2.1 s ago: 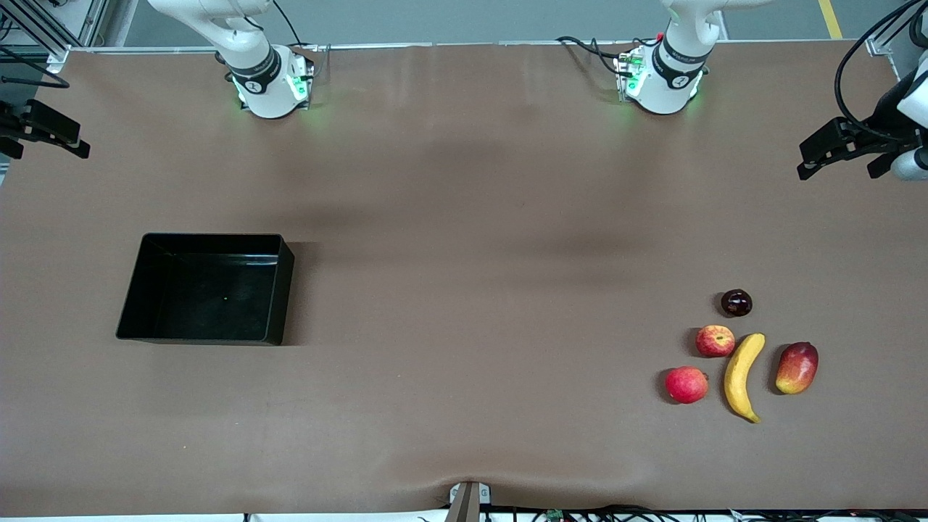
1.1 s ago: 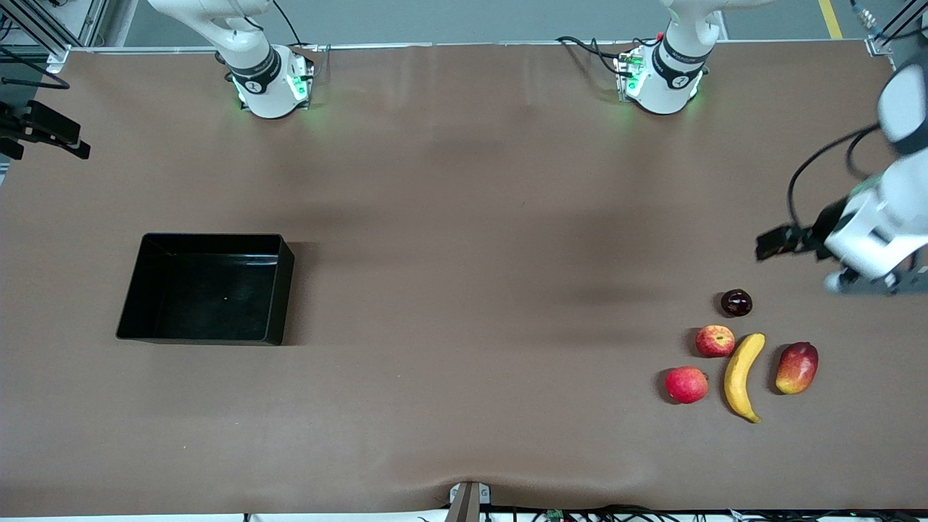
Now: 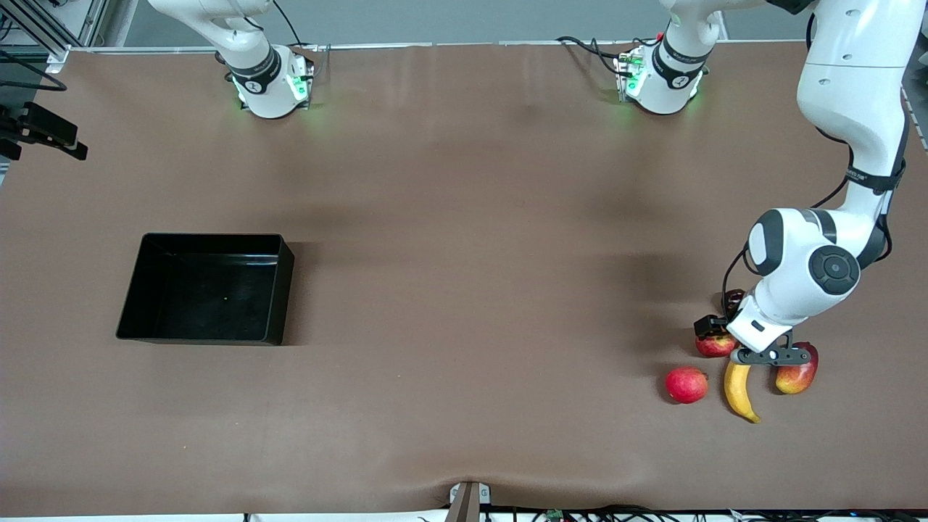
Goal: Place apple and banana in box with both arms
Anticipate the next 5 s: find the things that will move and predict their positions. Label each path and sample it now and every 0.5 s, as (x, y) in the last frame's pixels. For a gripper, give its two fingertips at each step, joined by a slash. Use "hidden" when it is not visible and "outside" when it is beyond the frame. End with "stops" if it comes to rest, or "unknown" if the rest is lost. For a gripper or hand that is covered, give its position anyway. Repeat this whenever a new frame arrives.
black box: (206, 289) (206, 289) (206, 289) (206, 289) (206, 289) (206, 289) (206, 289) (206, 288) (208, 283) (238, 275) (318, 273)
red-yellow apple: (715, 341) (715, 341) (718, 341) (719, 339) (718, 327) (719, 316) (721, 312) stops
robot's left gripper: (701, 337)/(742, 337) (702, 339)/(742, 339) (706, 341)/(735, 341) (707, 339)/(737, 340) (709, 323)/(742, 325) (702, 312)/(736, 313) (705, 307)/(740, 308) stops
robot's right gripper: (22, 154)/(84, 154) (48, 187)/(105, 188) (26, 202)/(80, 206) (49, 244)/(98, 244) (61, 280)/(107, 278) (89, 289)/(129, 288) (104, 287)/(141, 286) (128, 281)/(141, 280) (134, 281)/(136, 280) (147, 278)/(149, 277) (245, 278)/(247, 278)

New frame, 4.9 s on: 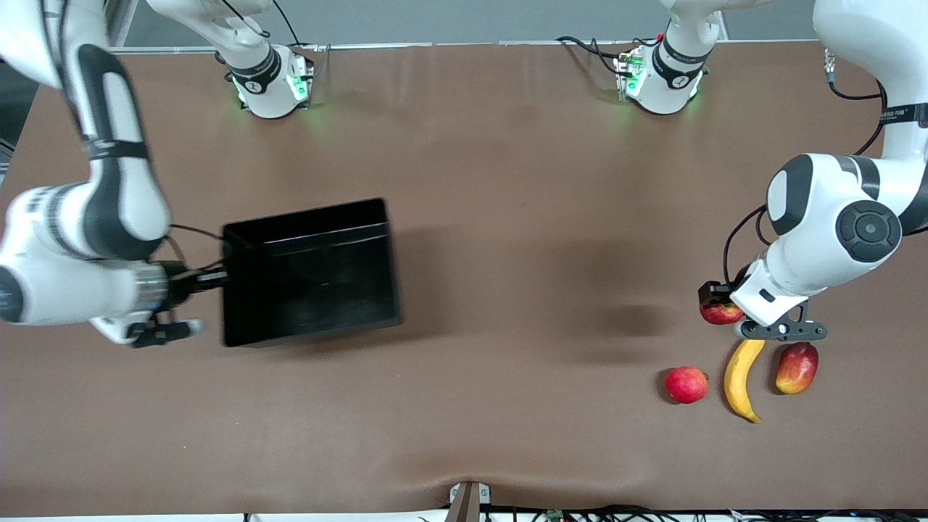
black box: (310, 273) (385, 273) (472, 281) (488, 281) (504, 281) stops
red-yellow apple: (722, 309) (721, 303) (715, 300) (698, 297) (682, 294) (641, 287) (574, 276) (550, 274) (544, 271) hidden (542, 270)
robot's left gripper: (706, 305)/(740, 305) (705, 299)/(739, 300) (700, 296)/(735, 297) (691, 293)/(725, 295) (671, 291)/(705, 291) (624, 286)/(657, 285) (562, 273)/(594, 271) (535, 274)/(566, 273) (527, 273)/(555, 272) (516, 269)/(555, 268) (577, 286)/(624, 281)
robot's right gripper: (233, 279)/(235, 278) (305, 278)/(308, 278) (395, 273)/(398, 273) (439, 271)/(442, 271) (413, 273)/(446, 273) (329, 261)/(378, 265) (207, 224)/(260, 230) (95, 204)/(152, 207) (18, 164)/(80, 168) outside/(38, 166) (4, 174)/(65, 168)

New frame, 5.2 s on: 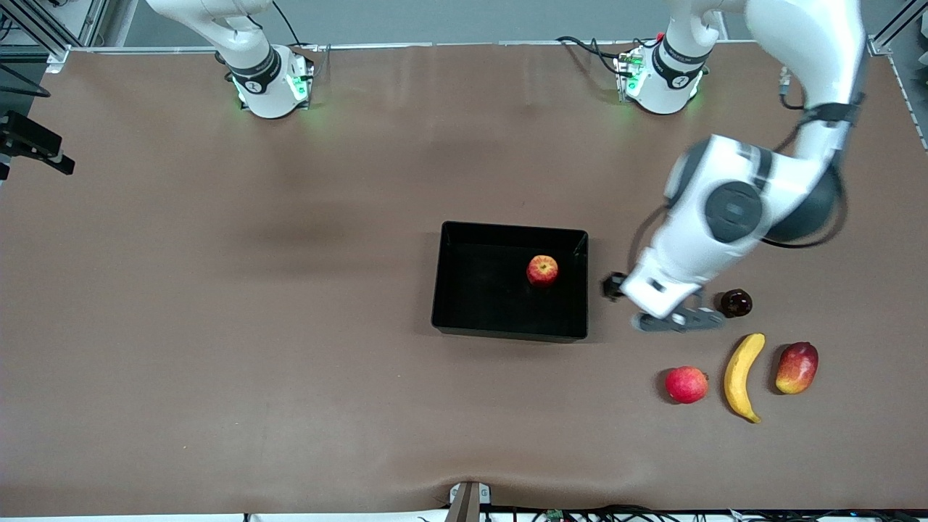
yellow banana: (741, 377) (741, 377) (741, 377) (743, 378) (748, 379) (763, 383) (736, 360) (636, 328) (544, 292) (503, 287) (488, 286)
robot's left gripper: (614, 297)/(661, 296) (694, 332)/(740, 341) (717, 351)/(759, 367) (715, 360)/(753, 375) (736, 370)/(754, 377) (754, 370)/(770, 378) (720, 340)/(738, 347) (618, 313)/(635, 317) (526, 274)/(543, 278) (486, 274)/(501, 278) (475, 275)/(489, 279)

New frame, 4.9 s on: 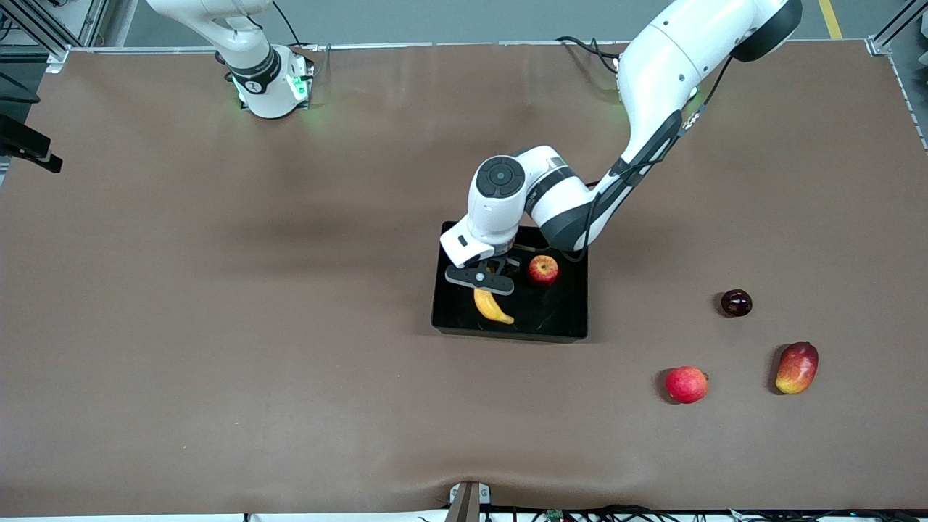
robot's left gripper: (475, 274)/(489, 278) (474, 281)/(488, 284) (472, 278)/(487, 282) (487, 293)/(527, 299) (590, 289)/(641, 282) (685, 264)/(742, 252) (740, 228)/(806, 225) (761, 198)/(825, 195) (762, 194)/(825, 191) (757, 188)/(820, 187) (760, 184)/(823, 183)

